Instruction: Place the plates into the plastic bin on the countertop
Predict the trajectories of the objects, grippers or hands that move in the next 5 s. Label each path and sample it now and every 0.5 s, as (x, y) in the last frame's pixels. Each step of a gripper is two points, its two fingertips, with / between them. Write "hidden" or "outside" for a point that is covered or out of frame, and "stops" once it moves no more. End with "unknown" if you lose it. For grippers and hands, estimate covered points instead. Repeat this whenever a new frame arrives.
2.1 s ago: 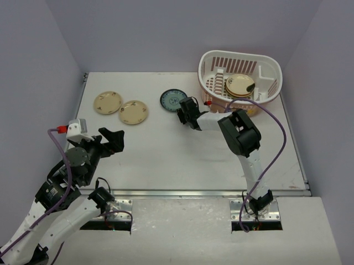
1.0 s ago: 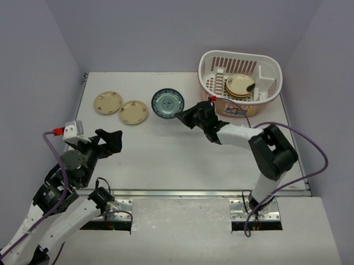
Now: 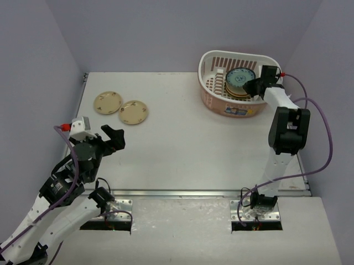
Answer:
cream plate: (133, 112) (133, 112) (133, 112) (134, 112) (136, 112) (149, 118) (172, 126) (182, 138) (183, 141) (197, 124) (247, 69)
robot's left gripper: (101, 135)/(122, 130) (107, 136)/(128, 130) (114, 130)/(128, 118) (117, 126)/(129, 115) (126, 120)/(126, 119) (138, 122)/(138, 122) (157, 125)/(157, 125) (166, 137)/(166, 137) (167, 138)/(167, 138) (154, 129)/(169, 126) (126, 126)/(145, 126)
robot's right gripper: (245, 86)/(245, 86) (242, 65)/(246, 81) (204, 103)/(209, 104) (205, 137)/(208, 136) (206, 135)/(210, 134) (204, 134)/(207, 135) (191, 135)/(198, 136) (191, 139)/(200, 140) (194, 140)/(198, 140) (200, 131)/(200, 131) (254, 83)/(254, 83)

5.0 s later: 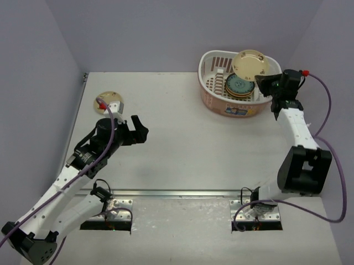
cream plate: (251, 65) (245, 76) (240, 82) hidden (241, 83) stops
cream plate: (108, 103) (108, 103) (108, 103) (108, 103) (108, 103) (110, 104) (129, 117) (176, 140) (181, 143) (213, 107) (241, 78)
robot's left gripper: (126, 130)/(146, 130) (125, 133)/(144, 133) (127, 133)/(146, 129) (99, 122)/(109, 106) (94, 120)/(101, 105) (99, 111)/(99, 111) (128, 115)/(128, 115) (160, 138)/(160, 138) (165, 142)/(165, 142) (132, 121)/(149, 120) (110, 132)/(130, 131)
robot's right gripper: (257, 77)/(257, 77) (251, 84)/(251, 84) (246, 72)/(251, 88) (207, 81)/(214, 87) (204, 152)/(207, 147) (203, 154)/(207, 151) (195, 142)/(200, 143) (192, 140)/(201, 139) (193, 143)/(193, 143) (220, 111)/(220, 111) (257, 72)/(257, 72)

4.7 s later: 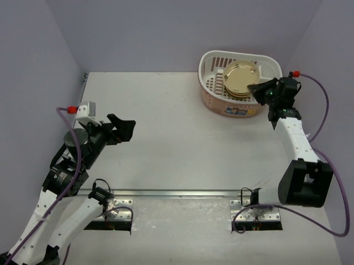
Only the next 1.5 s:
robot's left gripper: (116, 122)/(135, 121) (107, 132)/(127, 130) (108, 131)/(128, 129) (97, 117)/(119, 111)
robot's right gripper: (248, 87)/(248, 87) (253, 81)/(253, 81) (247, 72)/(255, 87) (251, 100)/(271, 104)

